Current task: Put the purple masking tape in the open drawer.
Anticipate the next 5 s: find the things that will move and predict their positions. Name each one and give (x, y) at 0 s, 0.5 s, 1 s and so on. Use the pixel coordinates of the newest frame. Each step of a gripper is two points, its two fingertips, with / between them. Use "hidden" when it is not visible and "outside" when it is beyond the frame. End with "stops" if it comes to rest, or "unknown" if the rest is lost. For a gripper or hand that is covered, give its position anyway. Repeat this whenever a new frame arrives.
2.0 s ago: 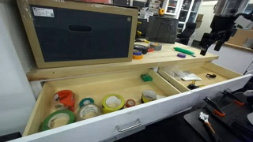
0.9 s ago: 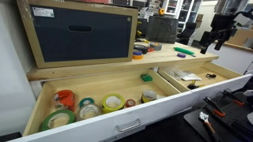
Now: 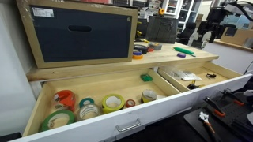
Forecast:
gripper: (209, 43)/(199, 42) (198, 40)/(188, 39) (191, 38)/(182, 38) (193, 41)/(185, 41) (194, 45)/(185, 45) (193, 46)/(184, 46) (192, 50)/(183, 51) (188, 52)/(179, 53) (187, 51)/(179, 52) (194, 52)/(185, 53) (192, 52)/(184, 53)

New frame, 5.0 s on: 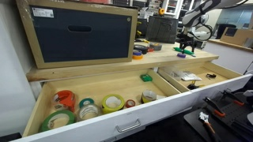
purple tape roll: (181, 55) (182, 55) (182, 55) (182, 55) (182, 55) (183, 55) (181, 55) (180, 53) (179, 54) (175, 57) (171, 62)
gripper: (192, 52)/(184, 53) (193, 53)/(185, 54) (194, 52)/(185, 54) (192, 53)/(184, 54) (191, 54)/(183, 56) (188, 55)/(185, 56) (185, 55)/(182, 55) (184, 53)/(182, 53) (183, 53)/(180, 54) (179, 57)/(176, 58) (175, 62)/(172, 62)

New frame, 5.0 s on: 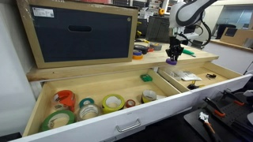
purple tape roll: (171, 62) (173, 68) (172, 72) (171, 72) (171, 73) (170, 75) (166, 78) (156, 78) (148, 79) (142, 82) (135, 84)
gripper: (175, 62)/(172, 62) (177, 67)/(174, 68) (176, 72)/(173, 73) (176, 72)/(172, 73) (176, 72)/(172, 73) (175, 74)/(172, 75) (170, 77)/(167, 78) (161, 77)/(158, 78) (149, 79)/(146, 80) (141, 83)/(138, 84) (138, 83)/(135, 84)

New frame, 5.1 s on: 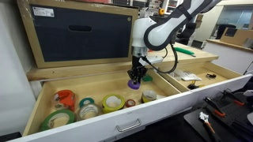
purple tape roll: (134, 85) (133, 88) (132, 90) (130, 89) (129, 93) (129, 94) stops
gripper: (138, 84)/(135, 85) (138, 86)/(134, 87) (137, 89)/(134, 90) (135, 88)/(131, 89) (134, 91)/(131, 93) (135, 93)/(131, 95) (136, 88)/(127, 93) (136, 81)/(127, 86) (142, 76)/(133, 80) (150, 70)/(141, 74) (159, 58)/(150, 61)

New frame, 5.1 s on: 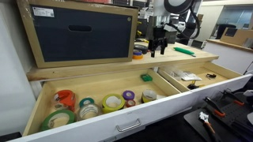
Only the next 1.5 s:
gripper: (161, 55)/(153, 57) (173, 45)/(164, 46) (184, 39)/(175, 38) (196, 28)/(185, 26)

